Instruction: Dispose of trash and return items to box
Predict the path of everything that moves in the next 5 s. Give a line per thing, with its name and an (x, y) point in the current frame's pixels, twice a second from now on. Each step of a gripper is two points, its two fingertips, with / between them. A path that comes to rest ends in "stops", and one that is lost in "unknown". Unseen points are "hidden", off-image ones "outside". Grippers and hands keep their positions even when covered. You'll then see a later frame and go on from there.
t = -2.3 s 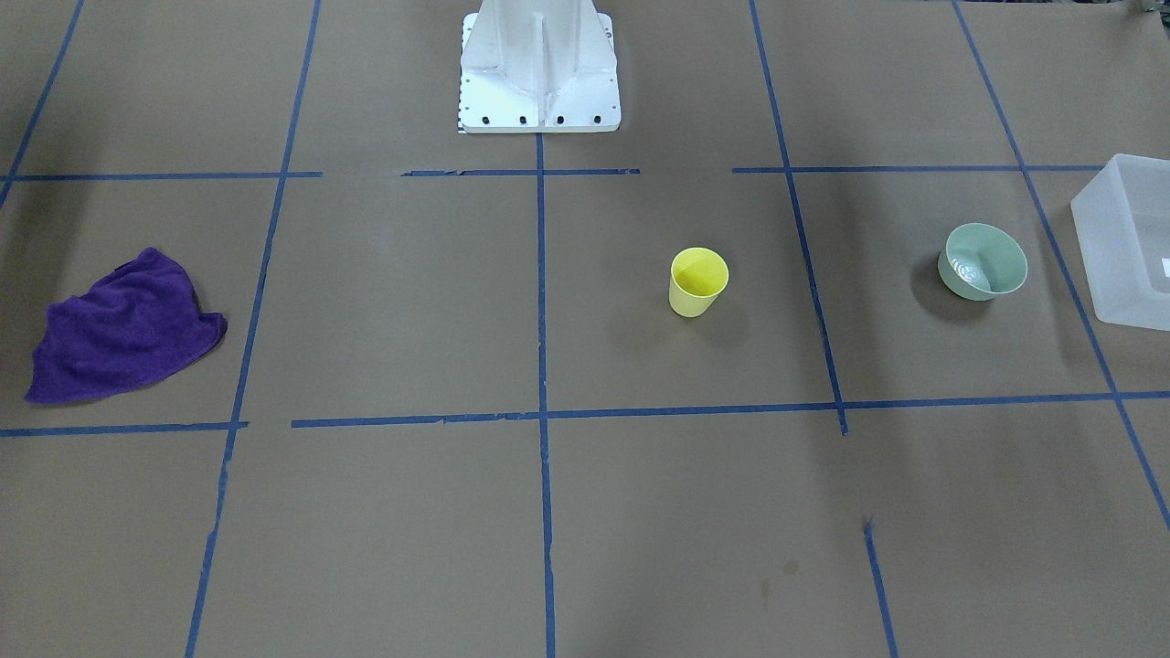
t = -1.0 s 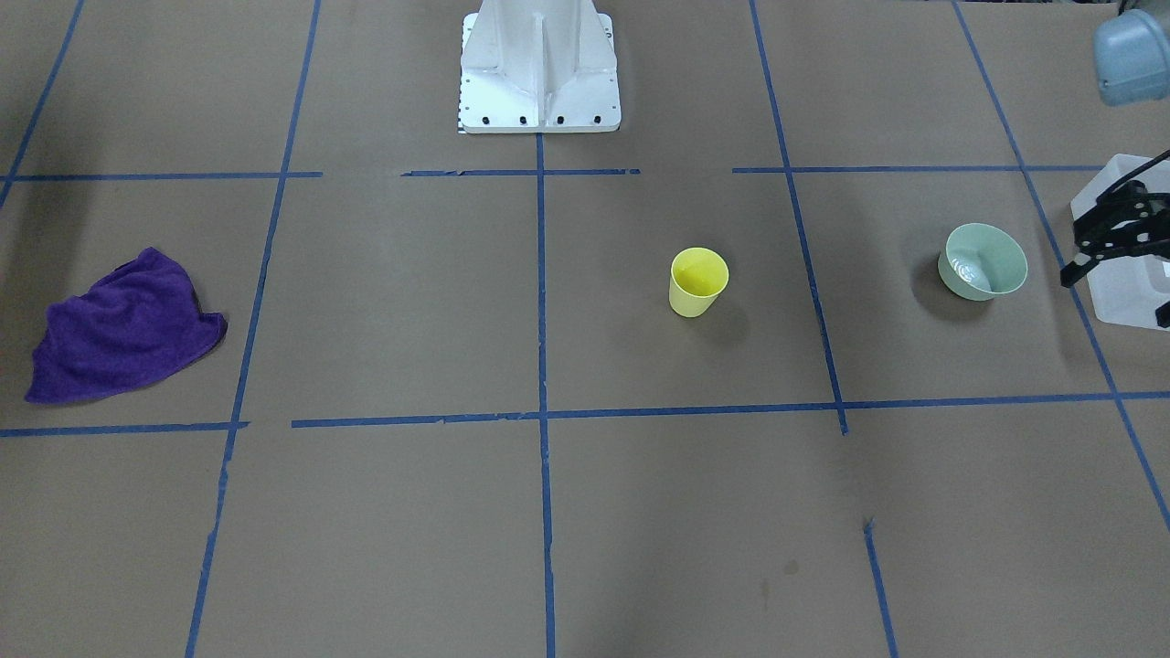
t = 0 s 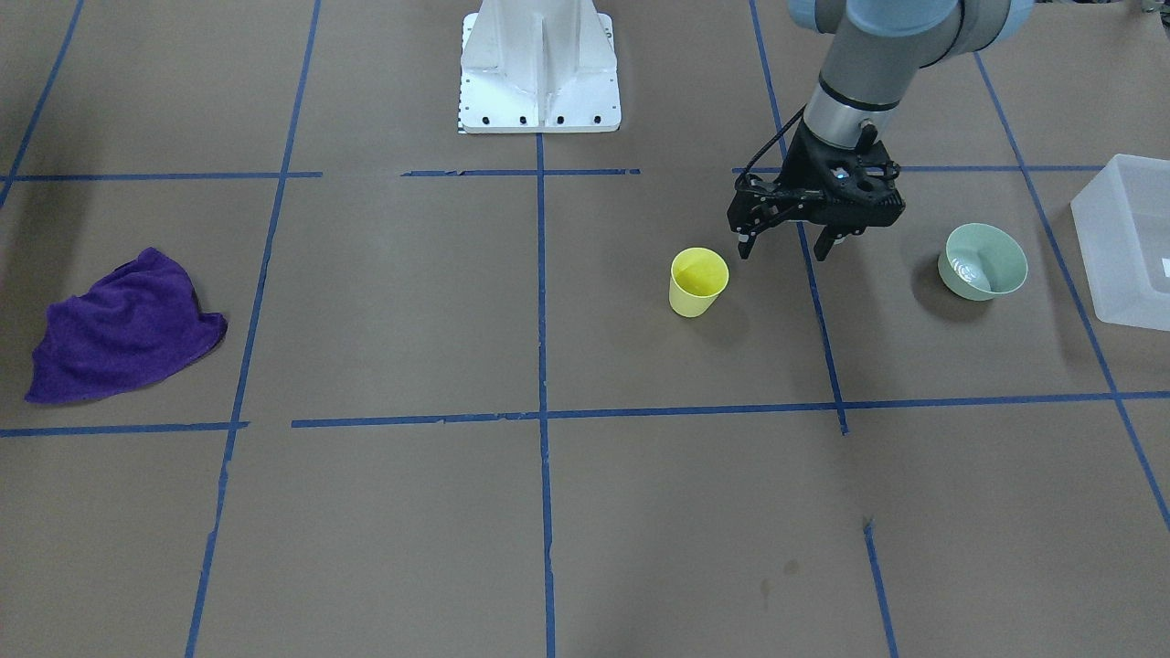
yellow cup: (697, 281) (697, 281) (697, 281) (709, 281) (759, 278) (809, 275) hidden hidden hidden hidden hidden
purple cloth: (122, 333) (122, 333) (122, 333) (122, 333) (122, 333) (122, 333) (122, 333) (122, 333) (123, 333) (125, 331) (95, 313)
robot's left gripper: (815, 257)/(746, 255) (765, 259)/(702, 261) (756, 279)/(697, 280) (743, 284)/(706, 284) (715, 271)/(713, 271) (807, 272)/(805, 272) (999, 289)/(996, 289) outside outside outside outside
robot's right gripper: outside outside outside outside outside outside outside (41, 298)/outside (101, 320)/(34, 320) (99, 323)/(71, 323) (69, 301)/(64, 301)

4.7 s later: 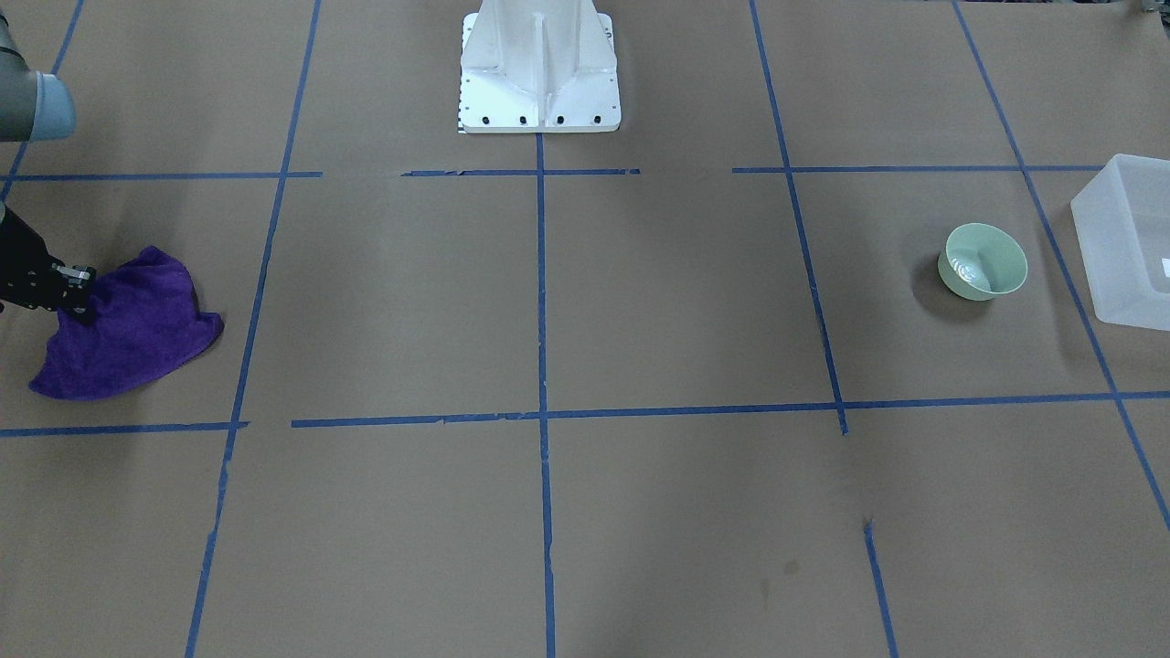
purple cloth: (126, 331) (77, 302) (32, 287) (4, 296) hidden hidden hidden hidden hidden hidden hidden
robot's left gripper: outside outside outside outside outside outside outside/(1159, 235) outside/(1168, 224) outside outside/(1146, 247) (1112, 261)/(1052, 249)
robot's right gripper: (93, 320)/(81, 320) (55, 279)/(51, 279) outside outside outside outside outside outside outside outside outside

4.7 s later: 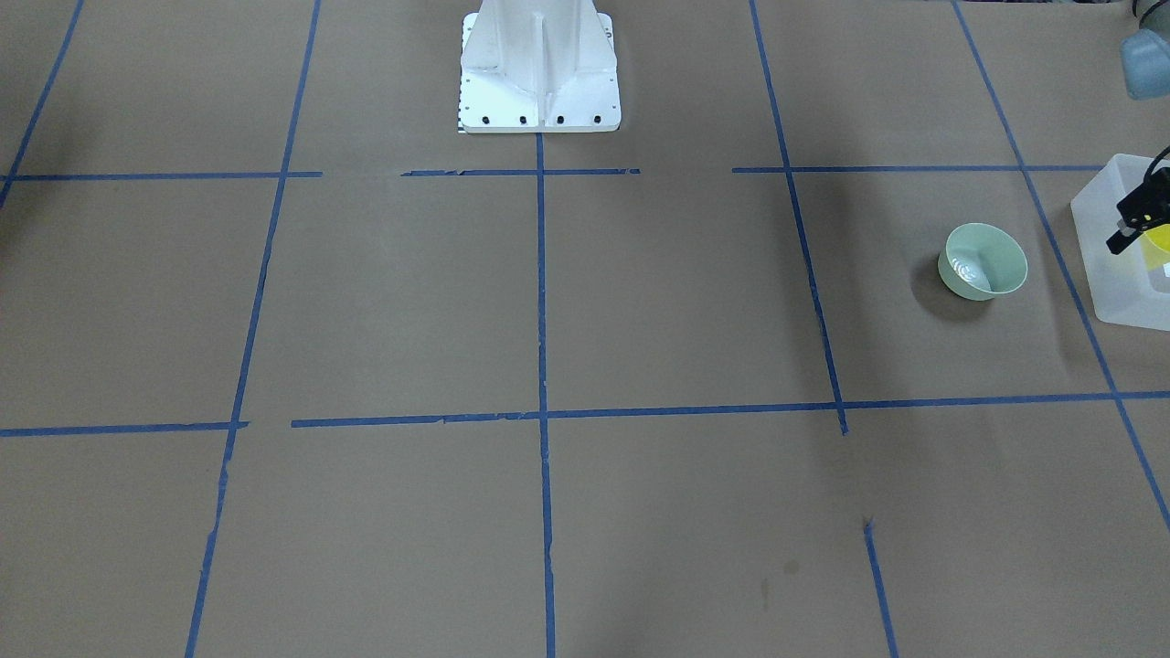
pale green bowl: (982, 261) (982, 261) (981, 261) (980, 261) (978, 261) (965, 238) (983, 245) (1010, 261) hidden hidden hidden
robot's left gripper: outside/(1112, 250) (1088, 262)/(1031, 252) (1054, 266)/(1002, 258) (1035, 269)/(995, 263) (1008, 269)/(1005, 269) (988, 248)/(987, 248) (992, 242)/(990, 242) (1035, 269)/(1033, 268) (1146, 289)/(1144, 289) outside outside

